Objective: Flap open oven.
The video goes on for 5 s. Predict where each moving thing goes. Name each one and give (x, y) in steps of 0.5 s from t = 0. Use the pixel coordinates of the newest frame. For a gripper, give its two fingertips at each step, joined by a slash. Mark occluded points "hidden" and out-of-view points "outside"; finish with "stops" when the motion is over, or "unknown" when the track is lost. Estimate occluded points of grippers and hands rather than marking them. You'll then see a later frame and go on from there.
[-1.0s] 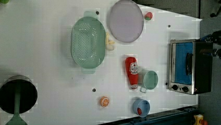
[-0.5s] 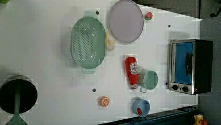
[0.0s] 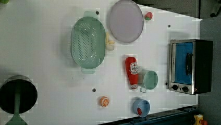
blue toaster oven door: (183, 64) (183, 64) (183, 64) (183, 64) (183, 64) (183, 64) (183, 64) (182, 64) (182, 64) (176, 63) (172, 63)
black robot gripper: outside (206, 78)/(205, 81) (206, 75)/(206, 77) (204, 70)/(204, 72) (198, 67)/(198, 68) (192, 65)/(192, 66) (189, 64)/(189, 66) (186, 64)/(186, 65) (183, 63)/(183, 65) (173, 63)/(173, 64) (165, 62)/(165, 64)

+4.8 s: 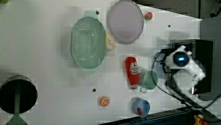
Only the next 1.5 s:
blue toaster oven door: (173, 63) (169, 63) (166, 63) (166, 63)
black robot gripper: (167, 62)/(167, 64) (161, 62)/(161, 64) (154, 60)/(154, 62) (150, 57)/(149, 59)

